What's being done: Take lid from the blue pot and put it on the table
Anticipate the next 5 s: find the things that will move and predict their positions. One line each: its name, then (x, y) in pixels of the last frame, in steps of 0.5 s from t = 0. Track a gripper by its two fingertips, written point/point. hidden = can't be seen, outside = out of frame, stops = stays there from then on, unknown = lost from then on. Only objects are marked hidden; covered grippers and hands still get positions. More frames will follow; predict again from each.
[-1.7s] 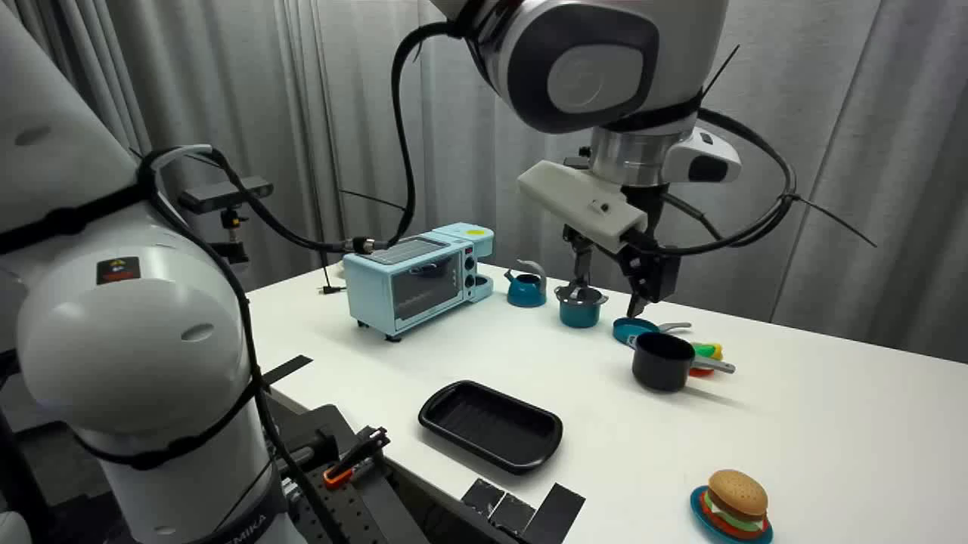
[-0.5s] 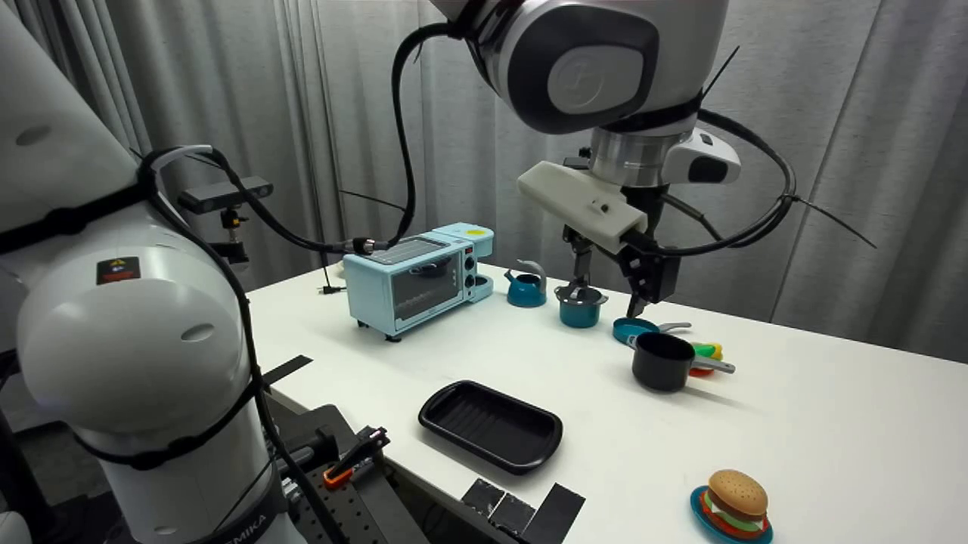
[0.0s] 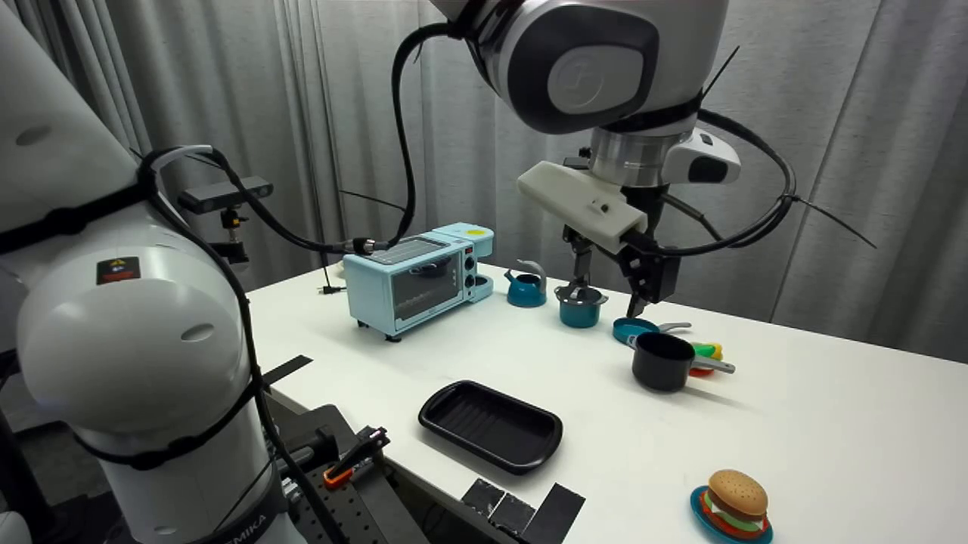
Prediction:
robot gripper: (578, 290)/(631, 316) (578, 290)/(631, 316) (578, 290)/(631, 316) (578, 290)/(631, 316) (577, 290)/(630, 316) (572, 288)/(625, 313) (560, 280)/(611, 301) (549, 271)/(597, 288) (544, 267)/(591, 283) (541, 271)/(588, 285) (533, 280)/(577, 293)

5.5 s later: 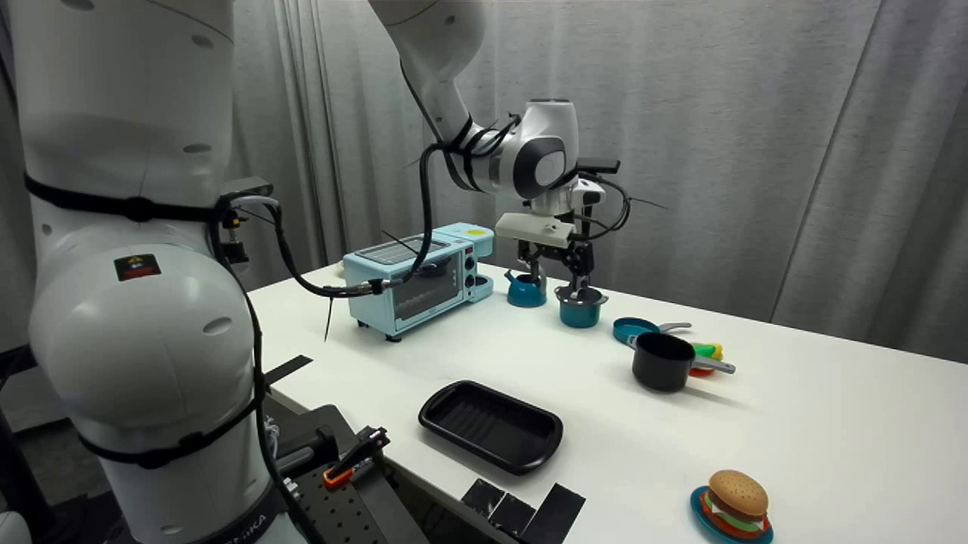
round silver pot lid: (581, 293) (581, 293) (581, 293) (581, 293) (581, 293) (581, 293) (581, 293) (580, 293) (571, 295) (563, 297) (558, 300)
robot gripper: (534, 280)/(575, 290) (539, 273)/(577, 283) (543, 266)/(580, 275) (544, 266)/(581, 275) (546, 272)/(580, 281) (548, 279)/(580, 288) (550, 286)/(580, 294) (552, 293)/(580, 301) (555, 296)/(573, 301) (555, 299)/(566, 302) (550, 302)/(560, 305)

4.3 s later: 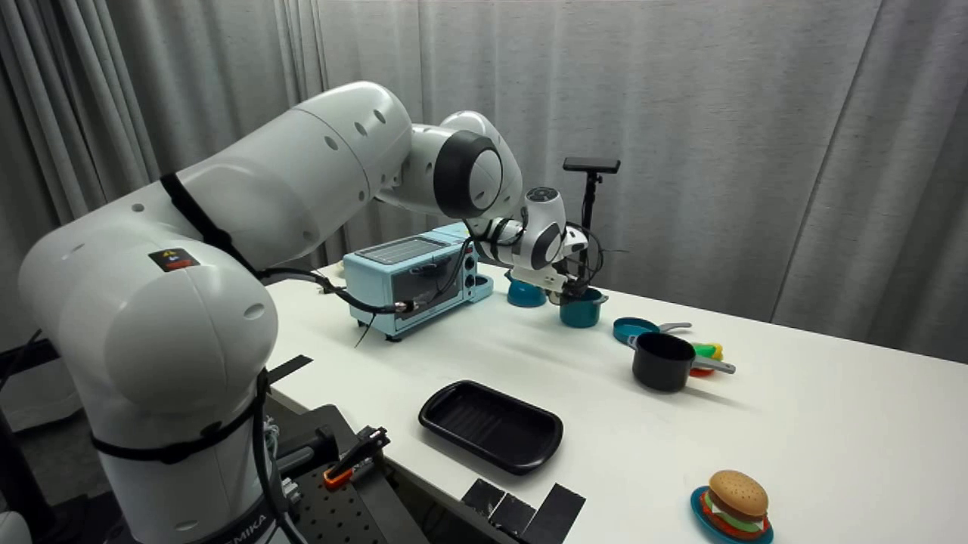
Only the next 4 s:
round silver pot lid: (566, 296) (561, 299) (556, 302) (555, 316) (555, 331) (555, 346) stops
robot gripper: (557, 298)/(569, 301) (552, 301)/(563, 304) (548, 303)/(557, 306) (547, 307)/(560, 313) (547, 312)/(565, 320) (546, 315)/(570, 325) (549, 296)/(584, 307) (553, 271)/(588, 283) (554, 266)/(587, 277)

